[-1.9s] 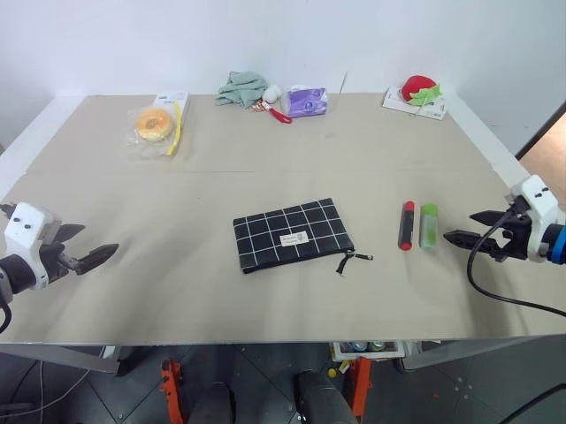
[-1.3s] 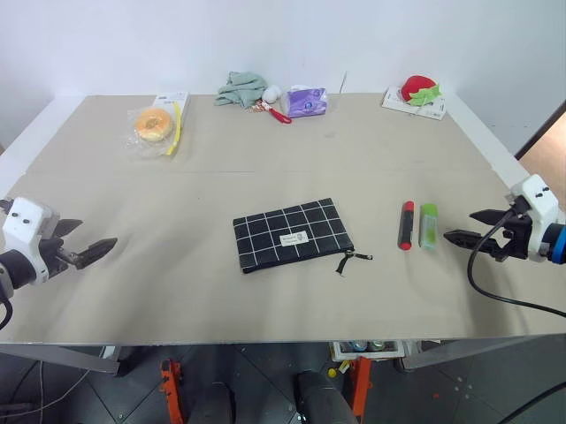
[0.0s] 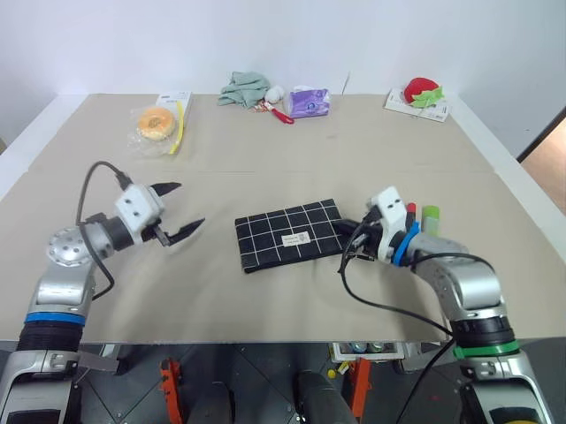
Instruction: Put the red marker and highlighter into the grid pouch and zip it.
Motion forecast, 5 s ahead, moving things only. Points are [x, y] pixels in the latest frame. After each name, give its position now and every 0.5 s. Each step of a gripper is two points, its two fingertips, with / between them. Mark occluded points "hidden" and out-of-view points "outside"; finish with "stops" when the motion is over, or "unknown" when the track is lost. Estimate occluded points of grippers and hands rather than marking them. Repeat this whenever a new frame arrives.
black grid zipper pouch: [293, 235] [292, 237] [290, 237] [292, 235] [294, 232] [295, 227] [300, 226] [301, 228] [302, 227] [306, 223] [308, 223]
red and black marker: [407, 225] [407, 228] [407, 228] [409, 229] [412, 230] hidden [417, 232] stops
green highlighter: [429, 226] [429, 230] [429, 230] [430, 230] [432, 232] [436, 233] stops
left gripper: [182, 184]/[205, 219] [234, 220]/[233, 259] [256, 227]/[251, 262] [268, 241]/[265, 253] [272, 243]/[270, 249] [274, 241]/[272, 246] [279, 241]/[277, 247] [281, 242]/[279, 248] [283, 240]/[282, 245] [289, 232]/[288, 236] [290, 229]/[289, 233]
right gripper: [332, 224]/[337, 222] [332, 234]/[336, 232] [330, 236]/[334, 234] [330, 239]/[335, 236] [336, 239]/[340, 235] [343, 246]/[350, 242] [339, 249]/[352, 240] [344, 249]/[347, 245] [320, 257]/[323, 254] [309, 262]/[312, 258] [322, 259]/[326, 255]

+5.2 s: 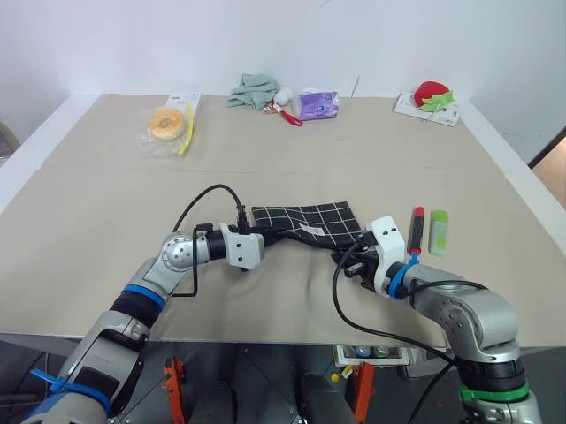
black grid zipper pouch: [307, 225] [304, 224] [301, 220] [305, 222] [308, 223] [305, 217] [304, 211] [306, 211] [308, 210] stops
red and black marker: [417, 232] [417, 232] [417, 232] [417, 232] [417, 232] [417, 232] [417, 232] [402, 213] [387, 193] [381, 202] [382, 231]
left gripper: [288, 230]/[287, 234] [291, 222]/[291, 226] [288, 223]/[288, 228] [287, 234]/[286, 238] [289, 230]/[288, 235] [288, 226]/[288, 230] [288, 222]/[288, 226] [288, 219]/[288, 224] [288, 217]/[288, 221] stops
right gripper: [332, 256]/[335, 253] [294, 256]/[297, 253] [297, 247]/[300, 243] [301, 244]/[305, 240] [314, 236]/[323, 234] [378, 222]/[398, 221] [402, 216]/[433, 217] [397, 211]/[420, 206] [391, 206]/[408, 195] [395, 219]/[403, 204] [399, 245]/[404, 230]

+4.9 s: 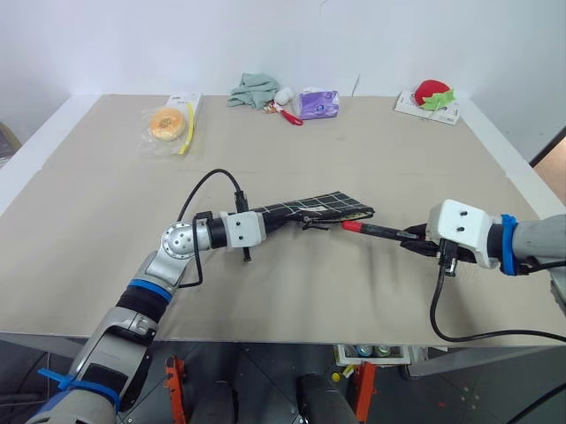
black grid zipper pouch: [312, 210] [314, 210] [314, 210] [312, 210] [316, 212] [322, 215] [328, 210] stops
red and black marker: [382, 231] [380, 231] [378, 231] [377, 227] [368, 223] hidden hidden hidden hidden hidden hidden
green highlighter: hidden hidden hidden hidden hidden hidden [438, 233] [437, 232] [437, 231] [418, 198] [391, 208]
left gripper: [289, 215]/[289, 219] [290, 216]/[290, 220] [290, 216]/[290, 220] [289, 217]/[289, 222] [292, 219]/[292, 223] [301, 220]/[301, 225] [305, 217]/[306, 221] [302, 215]/[303, 219] [298, 213]/[299, 217] stops
right gripper: [400, 245]/[404, 230] [397, 244]/[402, 229] [395, 244]/[400, 229] [394, 240]/[399, 225] [383, 234]/[387, 220] [356, 238]/[360, 211] [352, 238]/[363, 194] [386, 238]/[403, 216] [419, 238]/[443, 238] [416, 215]/[433, 208] [402, 223]/[409, 203]

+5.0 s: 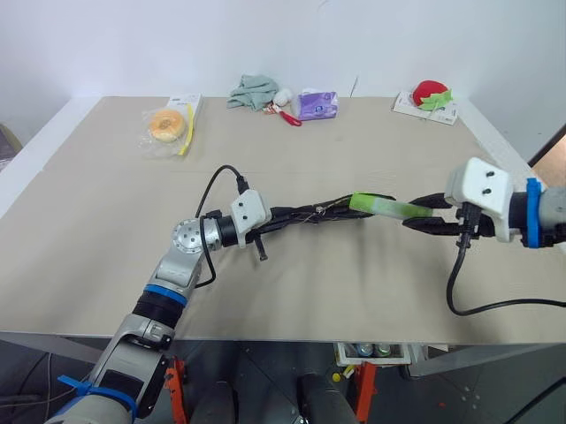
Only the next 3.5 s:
black grid zipper pouch: [331, 211] [333, 210] [332, 212] [333, 211] [333, 212] [333, 212] [334, 212] [324, 236]
green highlighter: [391, 208] [371, 208] [341, 210] hidden hidden hidden hidden hidden
left gripper: [297, 211]/[298, 216] [300, 212]/[301, 216] [300, 212]/[301, 216] [301, 213]/[302, 217] [301, 213]/[302, 217] [302, 213]/[302, 217] [302, 213]/[302, 217] [297, 222]/[309, 260]
right gripper: [402, 223]/[409, 203] [382, 220]/[387, 200] [337, 221]/[337, 199] [339, 225]/[344, 178] [339, 218]/[342, 192] [340, 211]/[340, 206] [418, 195]/[419, 193] [407, 201]/[430, 165]

